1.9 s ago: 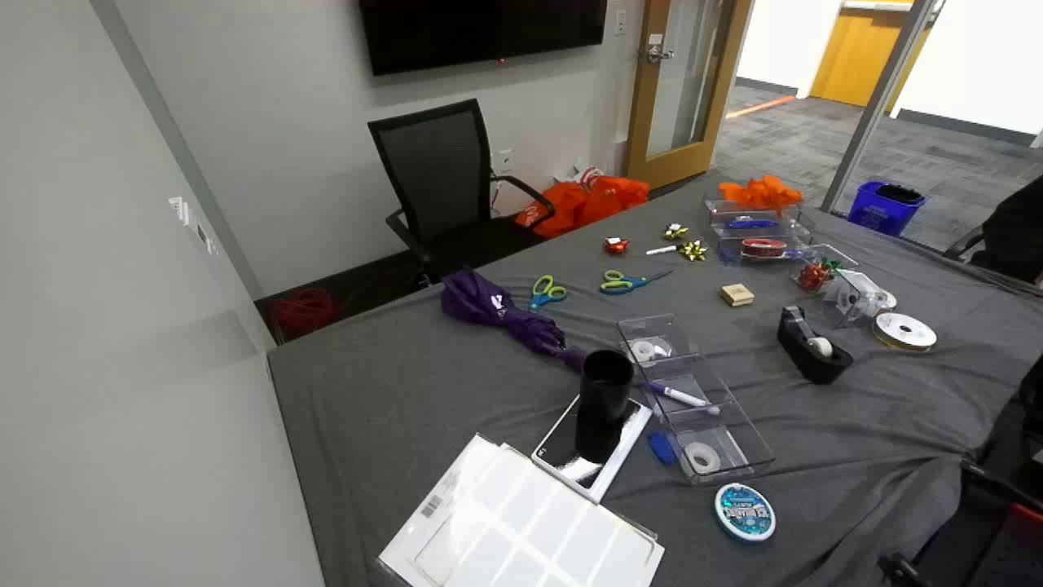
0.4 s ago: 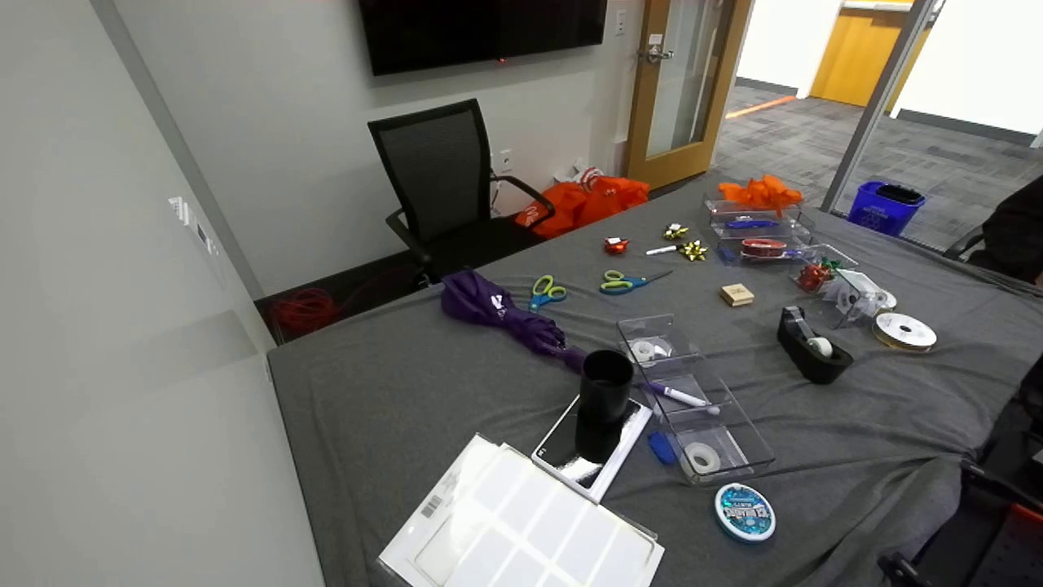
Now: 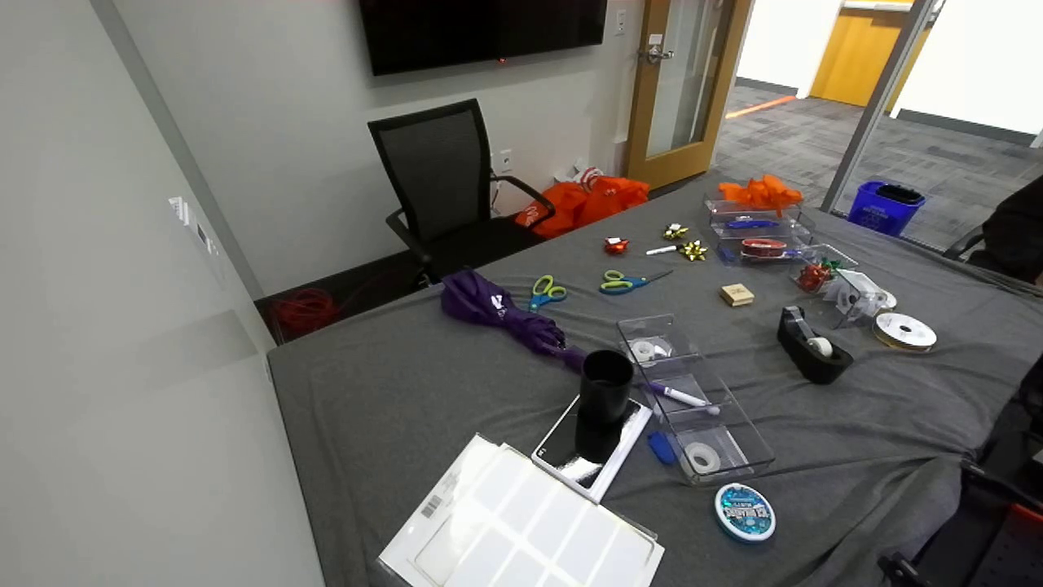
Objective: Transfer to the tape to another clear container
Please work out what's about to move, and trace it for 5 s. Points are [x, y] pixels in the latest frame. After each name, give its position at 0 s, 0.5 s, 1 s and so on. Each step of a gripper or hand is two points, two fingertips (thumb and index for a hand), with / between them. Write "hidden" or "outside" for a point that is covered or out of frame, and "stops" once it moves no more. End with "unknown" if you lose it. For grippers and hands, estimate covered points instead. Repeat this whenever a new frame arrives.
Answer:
gripper: outside outside outside outside outside outside outside outside/[989, 217] [980, 193]/[921, 212] [936, 189]/[879, 205] [932, 187]/[875, 204]

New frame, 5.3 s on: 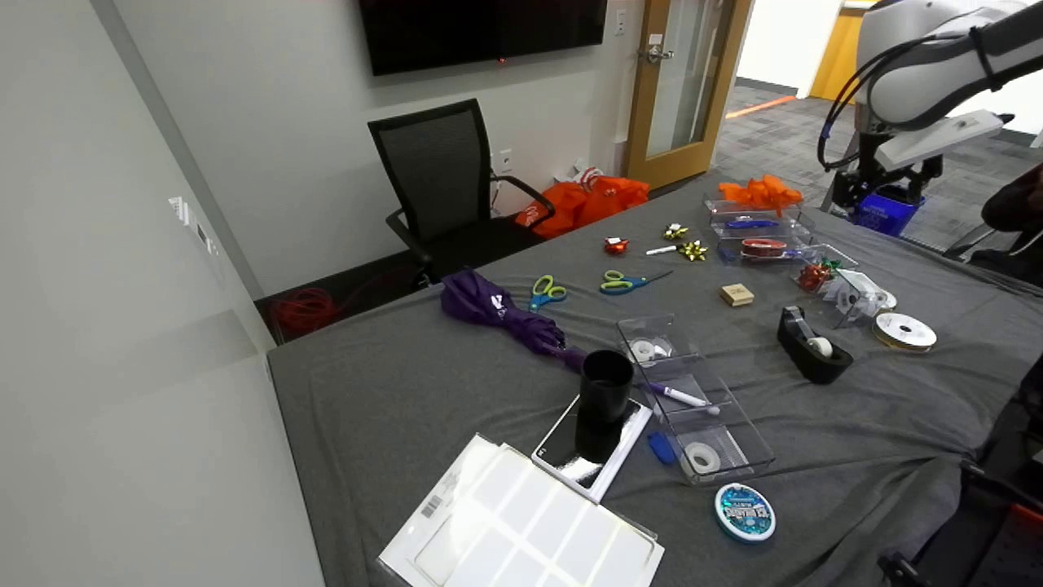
small clear plastic container: [849, 293] [849, 293] [849, 293] [849, 293] [851, 291] [854, 288] [857, 284] [849, 281] [832, 279] [816, 277] [813, 280]
white tape in clear dispenser: [847, 297] [847, 297] [847, 297] [847, 297] [850, 294] [853, 290] [857, 285] [849, 283] [833, 281] [818, 279] [815, 282]
human hand: outside outside outside outside outside outside [1033, 199]/[1027, 209] [1035, 186]/[1029, 197] [1037, 166]/[1032, 176] [1040, 145]/[1035, 156] [1025, 129]/[1023, 143]
gripper: [909, 202]/[856, 220] [871, 238]/[826, 257] [866, 254]/[824, 276] [860, 260]/[826, 278] [853, 268]/[841, 275] [855, 267]/[853, 268] [869, 260]/[868, 262] [861, 244]/[859, 246] [825, 248]/[824, 250] stops

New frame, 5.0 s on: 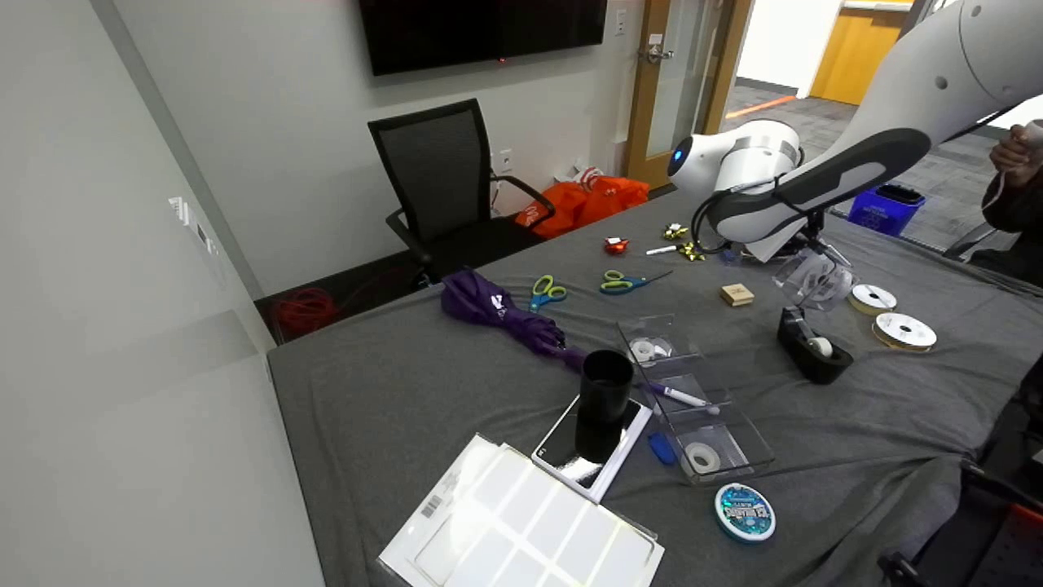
small clear plastic container: [813, 280] [790, 297] hidden hidden hidden [748, 296] [733, 263] [732, 261] [766, 311] [746, 298] [757, 317]
white tape in clear dispenser: [815, 282] [792, 298] hidden hidden hidden hidden hidden hidden [680, 393] stops
human hand: [1025, 129]/[1023, 143] [1028, 132]/[1023, 143] outside outside outside outside outside outside outside [1041, 98]/[1037, 111] [1036, 95]/[1025, 108]
gripper: [819, 247]/[818, 249] [774, 269]/[773, 271] [735, 286]/[734, 288] [734, 297]/[733, 299] [734, 296]/[733, 298] [719, 282]/[718, 284] [707, 247]/[707, 249] [706, 243]/[705, 245] [730, 253]/[729, 255] [737, 261]/[736, 263] [746, 274]/[745, 275]

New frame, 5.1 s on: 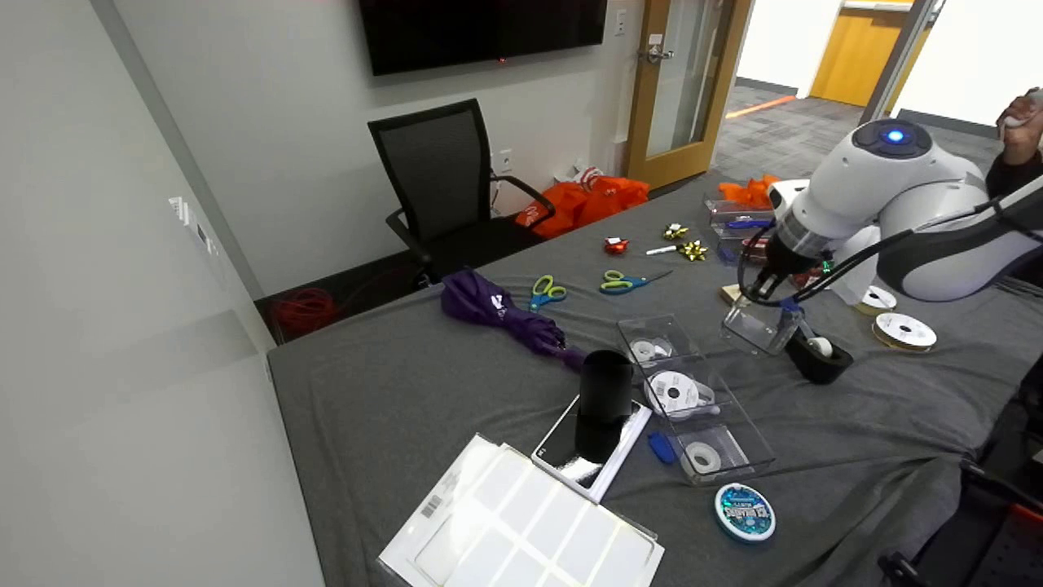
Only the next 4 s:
small clear plastic container: [761, 323] [771, 322] [778, 322] [767, 325] [761, 327] [756, 329] [748, 331] [739, 332] [733, 333]
human hand: [1035, 95]/[1022, 108] outside outside outside outside outside [1039, 167]/[1032, 179] [1037, 174]/[1030, 188] [1037, 181]/[1030, 194]
gripper: [751, 293]/[750, 294] [755, 314]/[754, 315] [768, 291]/[768, 293] [758, 296]/[757, 298] [754, 297]/[754, 298] [742, 304]/[742, 305] stops

